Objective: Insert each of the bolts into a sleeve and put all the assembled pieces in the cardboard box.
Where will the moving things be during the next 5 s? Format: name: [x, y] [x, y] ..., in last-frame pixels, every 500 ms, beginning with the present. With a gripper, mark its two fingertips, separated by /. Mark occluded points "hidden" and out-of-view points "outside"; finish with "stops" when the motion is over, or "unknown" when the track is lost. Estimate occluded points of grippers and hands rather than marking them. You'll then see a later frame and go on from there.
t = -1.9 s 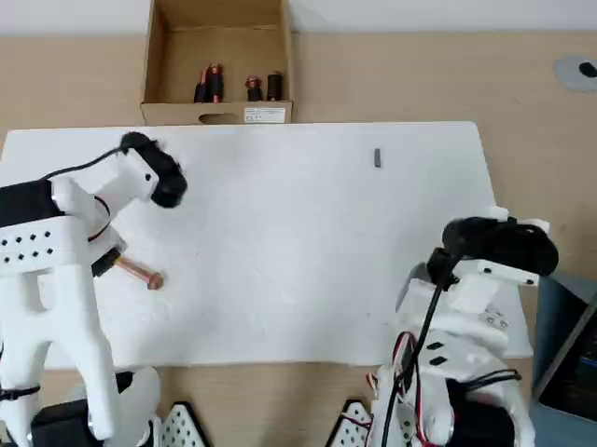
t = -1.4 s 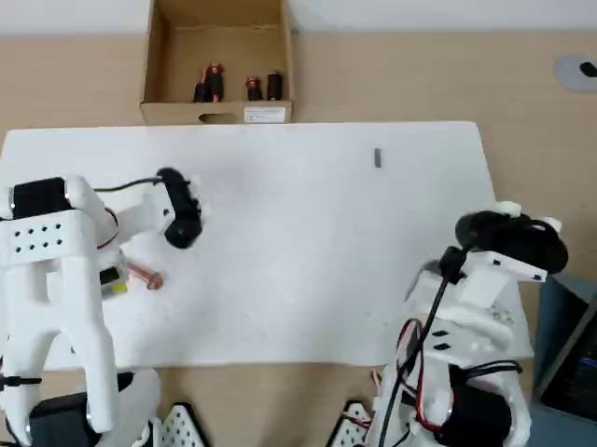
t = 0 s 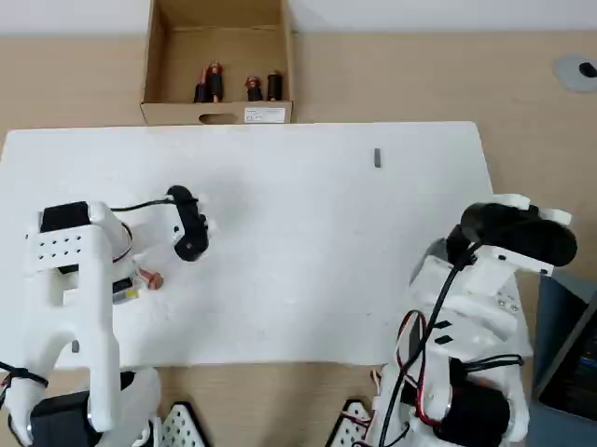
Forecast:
copper-coloured bolt: [137, 271] [138, 269] [140, 267] [141, 265] [150, 248] [150, 246] [151, 244] [151, 245] [150, 247] hidden [143, 245]
left gripper: [143, 251]/[133, 293] [145, 253]/[137, 287] [147, 254]/[141, 280] [149, 255]/[145, 274] [154, 242]/[145, 284] [155, 239]/[148, 263] [161, 238]/[160, 253] [163, 240]/[163, 251] [165, 227]/[166, 238] [173, 178]/[181, 184] [145, 221]/[160, 219]
right gripper: [440, 240]/[459, 246] [440, 240]/[459, 246] [440, 240]/[459, 246] [440, 240]/[459, 246] [440, 240]/[459, 246] [440, 240]/[459, 246] [440, 240]/[459, 246] [440, 240]/[459, 246] [440, 240]/[459, 245] [437, 241]/[456, 246] [423, 256]/[443, 258]

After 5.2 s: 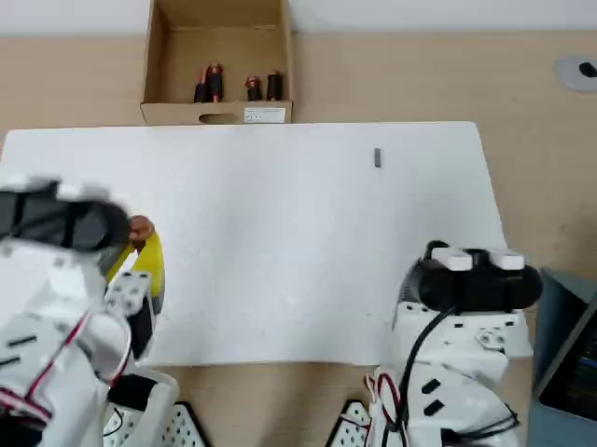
copper-coloured bolt: [143, 245] [163, 244] [176, 226] [201, 236] [219, 248] [236, 264] [258, 283] [264, 291] [278, 285] [336, 247] [352, 233]
black sleeve: hidden hidden [299, 257] [273, 274] [257, 285] [260, 285] [264, 287] [266, 292] [267, 293] hidden hidden
left gripper: [133, 238]/[152, 233] [145, 230]/[162, 224] [152, 213]/[170, 206] [178, 220]/[196, 214] [198, 232]/[215, 226] [217, 250]/[233, 245] [235, 270]/[256, 272] [207, 275]/[229, 279] [167, 268]/[184, 269] [137, 254]/[146, 254] [133, 258]/[140, 257]
right gripper: [418, 263]/[438, 264] [381, 238]/[401, 237] [292, 266]/[311, 255] [265, 284]/[283, 269] [249, 295]/[266, 277] [252, 294]/[268, 276] [255, 296]/[272, 278] [256, 299]/[273, 282] [268, 292]/[286, 276] [322, 253]/[343, 243] [338, 238]/[359, 230]

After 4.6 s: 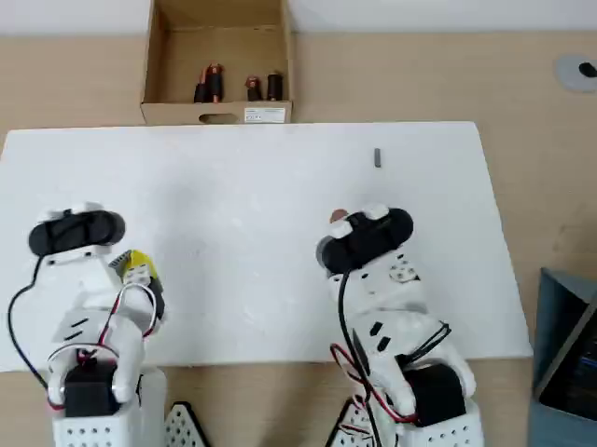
copper-coloured bolt: [348, 239] [353, 231] [357, 223] hidden hidden hidden hidden [220, 117] stops
left gripper: [132, 251]/[138, 251] [134, 260]/[141, 259] [136, 268]/[144, 266] stops
right gripper: [333, 245]/[354, 237] [339, 236]/[361, 229] [345, 227]/[367, 221] [316, 121]/[336, 115] [281, 67]/[299, 60] [254, 79]/[270, 71] [229, 100]/[246, 89] [228, 104]/[257, 80] [230, 89]/[261, 66] [258, 69]/[286, 47] [313, 54]/[344, 32]

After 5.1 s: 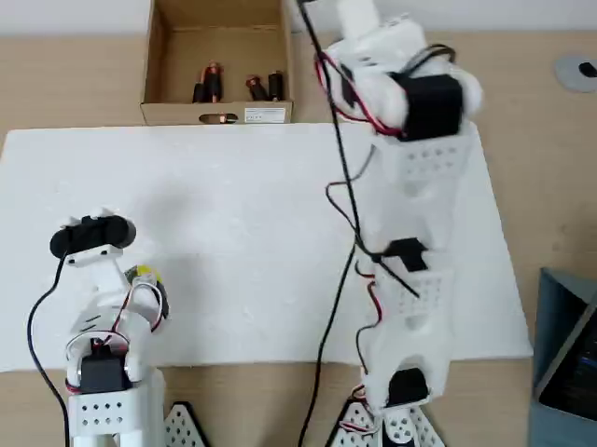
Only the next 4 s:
right gripper: [328, 51]/[360, 30] [390, 51]/[427, 35] [403, 142]/[435, 132] [381, 205]/[401, 198] [369, 253]/[384, 249] [371, 264]/[384, 260] [373, 263]/[385, 260] stops

